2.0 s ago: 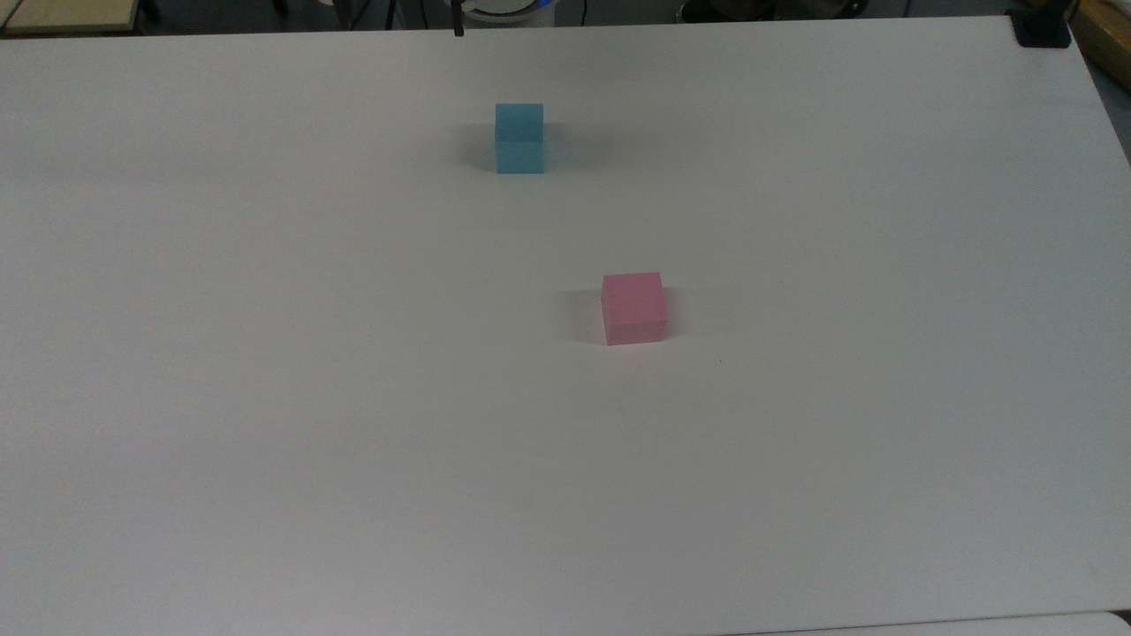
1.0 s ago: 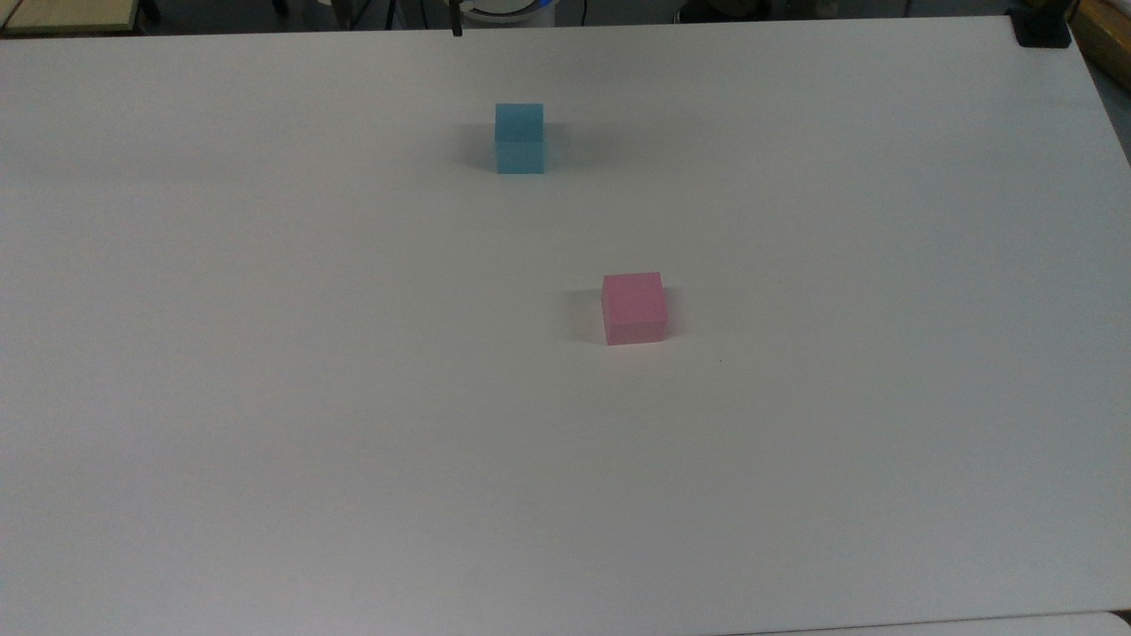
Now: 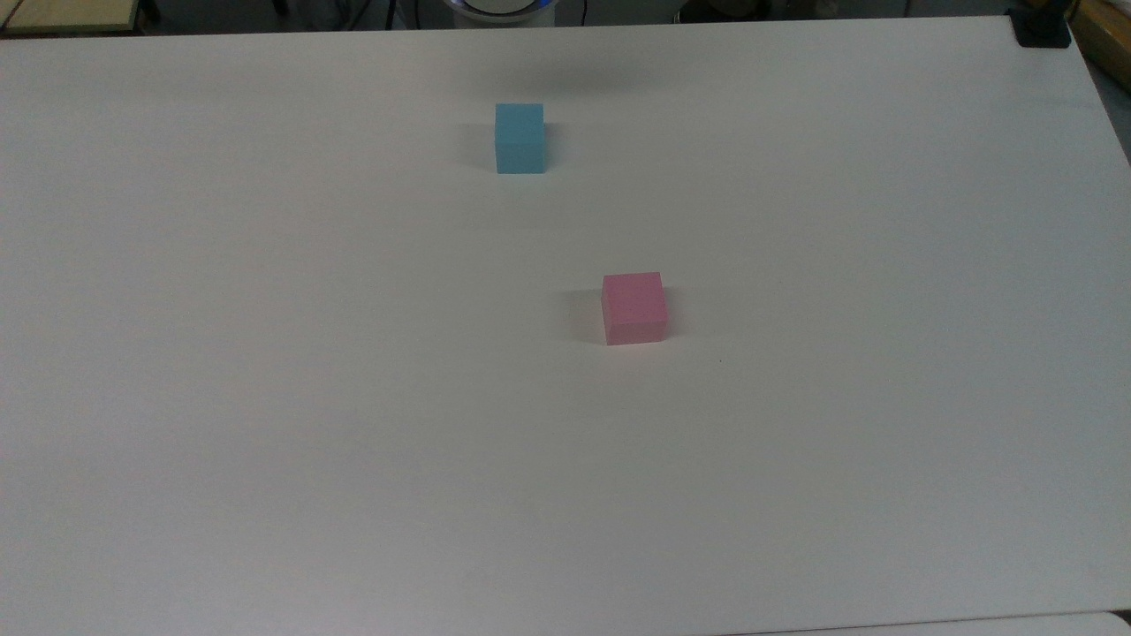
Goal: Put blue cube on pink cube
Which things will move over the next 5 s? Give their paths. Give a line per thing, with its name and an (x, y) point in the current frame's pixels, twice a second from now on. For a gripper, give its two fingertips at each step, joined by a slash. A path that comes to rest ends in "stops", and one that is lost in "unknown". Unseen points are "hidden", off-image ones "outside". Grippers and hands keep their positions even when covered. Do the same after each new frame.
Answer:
blue cube: (520, 138) (520, 138) (520, 138) (520, 138) (520, 138) (519, 134) (518, 124) (515, 57) (528, 49) (578, 154) (635, 235)
gripper: outside outside (452, 39)/(533, 34) (484, 109)/(556, 108) (486, 128)/(556, 128) (496, 142)/(548, 141) (498, 138)/(542, 138) (487, 60)/(538, 58) (495, 45)/(552, 42) (537, 157)/(595, 154) (608, 237)/(662, 235)

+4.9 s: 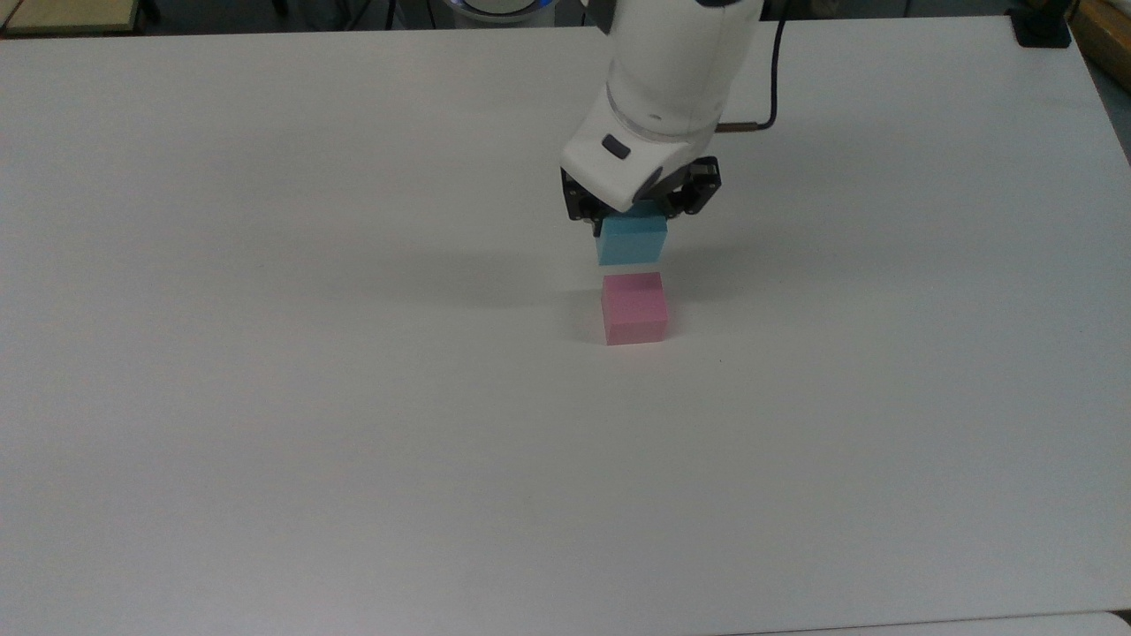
blue cube: (631, 224) (649, 273) (650, 284) (645, 283) stops
gripper: (597, 226)/(651, 224) (619, 276)/(672, 274) (621, 289)/(672, 288) (616, 286)/(667, 287) (605, 283)/(672, 284) (599, 270)/(681, 271) (597, 238)/(684, 239) (568, 188)/(659, 186) (440, 75)/(541, 75) outside outside

